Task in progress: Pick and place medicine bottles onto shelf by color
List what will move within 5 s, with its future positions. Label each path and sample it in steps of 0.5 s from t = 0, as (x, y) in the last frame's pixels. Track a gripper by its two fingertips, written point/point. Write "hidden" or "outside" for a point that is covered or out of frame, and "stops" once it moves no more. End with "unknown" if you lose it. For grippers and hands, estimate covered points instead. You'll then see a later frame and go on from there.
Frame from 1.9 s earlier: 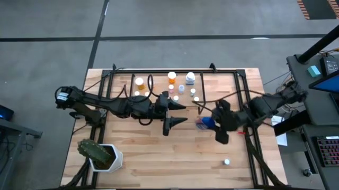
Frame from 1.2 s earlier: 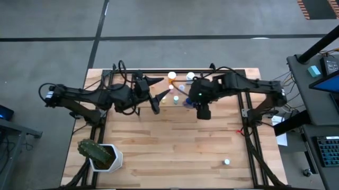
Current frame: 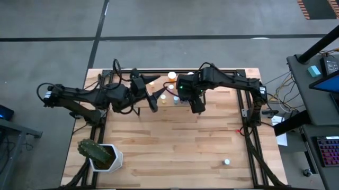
robot's left gripper: (161, 76)/(167, 86) (155, 71)/(162, 81) (155, 71)/(162, 81) (156, 71)/(162, 81) (164, 77)/(170, 87) (191, 113)/(194, 126) (206, 137)/(208, 148) (216, 150)/(218, 160) (219, 154)/(221, 164) (222, 156)/(223, 166) (224, 156)/(225, 166)
robot's right gripper: (190, 102)/(188, 95) (190, 102)/(188, 96) (188, 103)/(186, 95) (186, 98)/(185, 90) (202, 100)/(203, 92) (218, 136)/(216, 129) (224, 129)/(223, 123) (221, 128)/(220, 124) (218, 129)/(218, 125) stops

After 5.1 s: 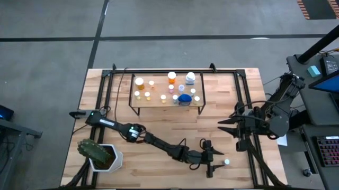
robot's left gripper: (224, 155)/(225, 165) (225, 157)/(225, 167) (223, 158)/(223, 168) (225, 158)/(225, 168) (232, 170)/(229, 182) (234, 164)/(233, 176) (228, 164)/(226, 173) (223, 157)/(222, 167) (226, 158)/(225, 168) (224, 158)/(224, 168) (226, 155)/(226, 165)
robot's right gripper: (218, 127)/(218, 124) (219, 124)/(219, 121) (220, 123)/(220, 120) (221, 122)/(221, 119) (223, 120)/(223, 117) (223, 119)/(223, 116) (225, 116)/(225, 113) stops

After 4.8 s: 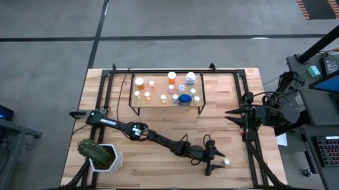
small gray bottle with white cap: (226, 162) (226, 162) (226, 162) (226, 162) (226, 162) (226, 162) (226, 162) (226, 162) (226, 161) (217, 145) (192, 111)
robot's left gripper: (225, 157)/(224, 167) (228, 157)/(227, 166) (220, 152)/(218, 163) (193, 155)/(189, 167) (188, 146)/(187, 159) (190, 132)/(191, 145) (190, 127)/(192, 140) (191, 125)/(193, 138) (191, 125)/(193, 137) (189, 131)/(191, 143) (177, 112)/(181, 124)
robot's right gripper: (225, 117)/(225, 113) (229, 124)/(228, 121) (234, 160)/(234, 159) (243, 169)/(243, 168) (240, 165)/(240, 165) (235, 169)/(236, 163) (227, 169)/(227, 161) (226, 166)/(226, 159) (226, 164)/(226, 160) (217, 149)/(217, 145) (191, 114)/(191, 110)

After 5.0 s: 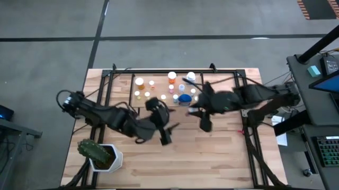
small gray bottle with white cap: (192, 111) hidden hidden hidden hidden hidden (160, 88) stops
robot's left gripper: (177, 112)/(181, 124) (156, 93)/(161, 104) (152, 88)/(157, 100) (146, 84)/(152, 95) (146, 83)/(151, 94) (145, 82)/(151, 93) (135, 87)/(137, 99) (125, 99)/(125, 100) (119, 98)/(119, 98) (129, 105)/(129, 105) (132, 108)/(132, 108)
robot's right gripper: (191, 114)/(191, 110) (172, 96)/(173, 92) (164, 81)/(166, 78) (160, 82)/(162, 79) (159, 84)/(161, 81) (158, 85)/(161, 80) (177, 84)/(178, 79) (203, 101)/(203, 95) (215, 102)/(215, 99) (219, 101)/(219, 100) (217, 99)/(217, 98)

